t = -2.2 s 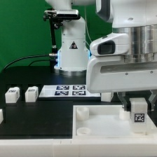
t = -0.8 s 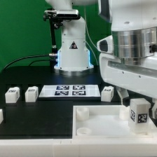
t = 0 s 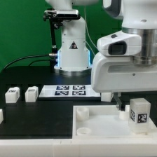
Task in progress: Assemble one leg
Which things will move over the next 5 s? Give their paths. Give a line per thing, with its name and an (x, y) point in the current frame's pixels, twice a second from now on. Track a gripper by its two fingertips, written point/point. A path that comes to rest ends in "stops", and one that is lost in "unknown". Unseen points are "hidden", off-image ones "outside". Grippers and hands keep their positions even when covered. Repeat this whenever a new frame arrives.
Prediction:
robot gripper: (123, 110)/(156, 108) (131, 110)/(151, 107) (130, 109)/(149, 110) (128, 108)/(148, 113) (128, 107)/(149, 116) (128, 106)/(149, 118) (122, 110)/(156, 114) (126, 113)/(156, 107) (134, 113)/(149, 107) (131, 111)/(150, 112) (130, 109)/(147, 116)

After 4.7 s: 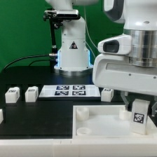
robot gripper: (130, 110)/(150, 115) (130, 108)/(146, 117) (130, 106)/(151, 119) (124, 109)/(156, 117) (120, 113)/(156, 112) (125, 114)/(151, 110) (129, 113)/(148, 113) (130, 111)/(146, 116) (132, 109)/(143, 118) (127, 108)/(151, 120) (123, 110)/(156, 117)

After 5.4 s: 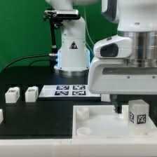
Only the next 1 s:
robot gripper: (120, 113)/(156, 113) (125, 115)/(156, 109) (132, 114)/(150, 110)

